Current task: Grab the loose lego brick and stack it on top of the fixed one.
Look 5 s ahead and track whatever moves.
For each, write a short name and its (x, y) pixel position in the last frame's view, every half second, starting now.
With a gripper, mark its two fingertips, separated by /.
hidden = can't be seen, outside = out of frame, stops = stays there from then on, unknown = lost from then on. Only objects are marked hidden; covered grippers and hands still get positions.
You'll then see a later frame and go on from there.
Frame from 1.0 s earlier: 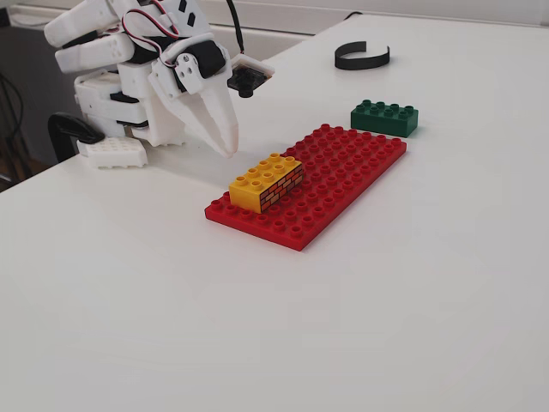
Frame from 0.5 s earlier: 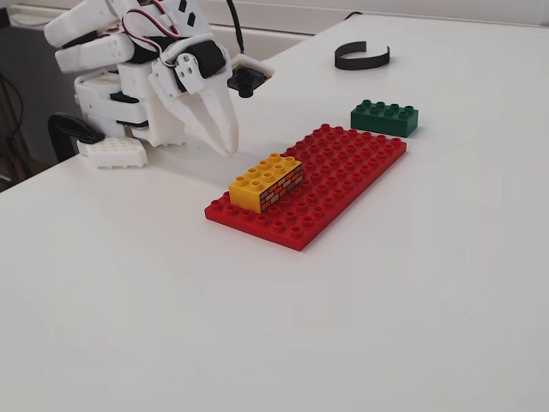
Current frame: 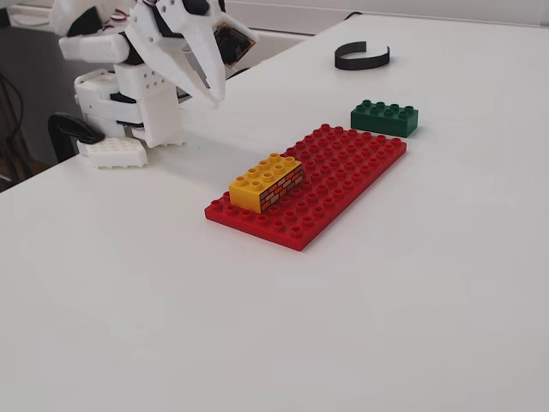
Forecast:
green lego brick: (384, 118) (384, 118) (384, 118) (384, 118) (384, 118) (382, 120) (388, 113) (337, 108) (285, 103) (254, 129) (242, 151)
white robot gripper: (215, 106)/(221, 100) (286, 35)/(295, 28) (359, 72)/(374, 67) (374, 100)/(402, 84) (374, 113)/(408, 95) (369, 125)/(397, 109) (371, 121)/(401, 108) (317, 109)/(355, 110) (264, 98)/(309, 113) (235, 120)/(277, 140) (223, 141)/(265, 161)

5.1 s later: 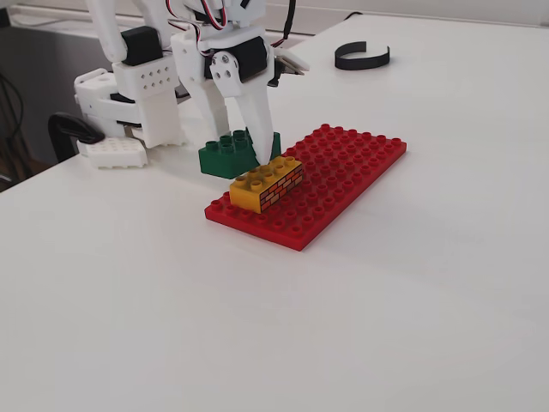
green lego brick: (240, 154) (252, 170) (254, 140) (258, 140) (262, 155) (262, 160) stops
white robot gripper: (221, 144)/(263, 165) (234, 161)/(276, 181) (236, 130)/(278, 152) (241, 132)/(283, 153) (244, 147)/(286, 166) (245, 151)/(290, 170) (243, 151)/(303, 170) (244, 130)/(315, 135) (259, 53)/(335, 24) outside (244, 135)/(250, 129)

